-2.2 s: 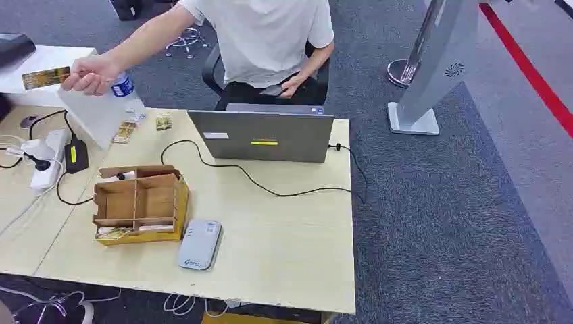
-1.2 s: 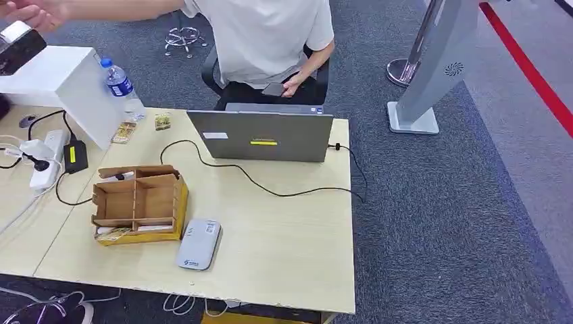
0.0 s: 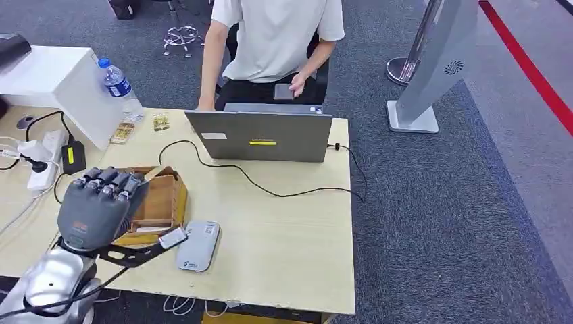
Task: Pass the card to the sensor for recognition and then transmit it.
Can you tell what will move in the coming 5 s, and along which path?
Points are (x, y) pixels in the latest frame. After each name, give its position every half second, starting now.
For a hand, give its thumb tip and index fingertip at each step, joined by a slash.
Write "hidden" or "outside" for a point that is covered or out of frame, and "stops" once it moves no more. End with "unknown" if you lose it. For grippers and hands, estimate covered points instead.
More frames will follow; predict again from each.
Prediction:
gold card: (149, 176) (165, 203) (174, 197) (178, 207) (182, 217) (185, 225) hidden (126, 23) (155, 67) (185, 116) (194, 134)
grey robot hand: (143, 182)/(137, 179) (159, 209)/(153, 206) (170, 202)/(165, 197) (174, 212)/(173, 205) (178, 221)/(181, 212) (184, 217)/(188, 208) (173, 130)/(167, 125) (121, 33)/(113, 21) (136, 54)/(123, 6) (155, 146)/(147, 82) (161, 263)/(167, 212)
human hand on the left: (208, 119)/(199, 125) (211, 119)/(202, 125) (211, 118)/(202, 125) (211, 118)/(202, 125) (211, 118)/(202, 125) (211, 118)/(202, 125) (199, 115)/(187, 119) (147, 52)/(136, 57) (160, 65)/(149, 72) (187, 111)/(177, 118) (198, 130)/(192, 137)

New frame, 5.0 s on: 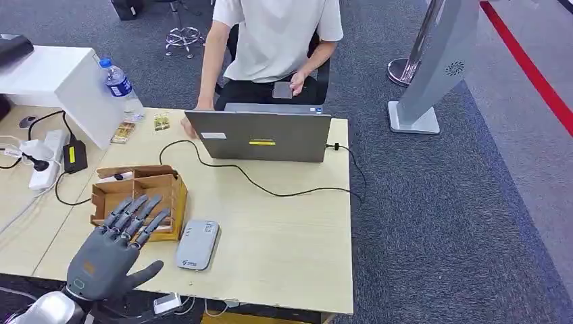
gold card: hidden hidden (114, 235) (114, 235) (114, 235) (114, 235) (114, 235) (116, 234) (119, 232) (123, 231) (108, 136)
grey robot hand: (161, 263)/(167, 212) (140, 263)/(137, 212) (123, 261)/(112, 211) (115, 258)/(104, 208) (108, 254)/(98, 206) (111, 251)/(103, 204) (114, 247)/(108, 201) (116, 243)/(111, 206) (118, 238)/(113, 216) (119, 234)/(115, 226) (105, 138)/(98, 132)
human hand on the left: (198, 130)/(192, 137) (199, 130)/(194, 138) (201, 131)/(195, 139) (201, 131)/(196, 139) (201, 131)/(197, 140) (201, 131)/(197, 140) (201, 131)/(197, 140) (201, 131)/(197, 140) (201, 131)/(197, 140) (201, 131)/(197, 140) (156, 80)/(152, 91)

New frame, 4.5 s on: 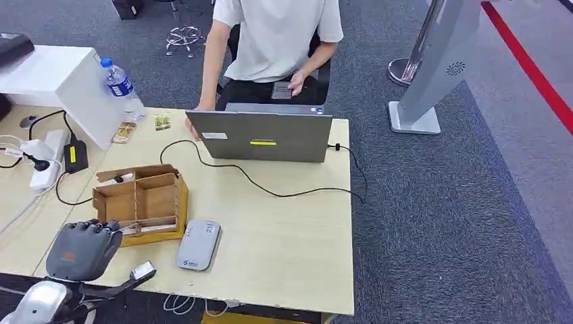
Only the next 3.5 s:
gold card: (123, 231) (108, 136) (94, 41) (147, 44) (233, 106) hidden hidden hidden
dark smartphone: (282, 90) (284, 92) (285, 93) (284, 94) (282, 91) (284, 88) (315, 84) (340, 79)
grey robot hand: (119, 234)/(115, 226) (105, 138)/(98, 132) (91, 43)/(82, 38) (99, 28)/(75, 0) (108, 63)/(73, 0) outside outside outside
human hand on the left: (201, 131)/(197, 140) (156, 80)/(152, 91) (110, 29)/(107, 42) (122, 48)/(116, 57) (193, 106)/(184, 110) (247, 106)/(241, 112) (273, 111)/(269, 118) outside
human hand on the right: (288, 88)/(292, 95) (291, 88)/(294, 96) (294, 89)/(296, 96) (293, 89)/(295, 97) (291, 87)/(292, 95) (293, 83)/(295, 91) (323, 78)/(316, 84) (345, 71)/(334, 76)

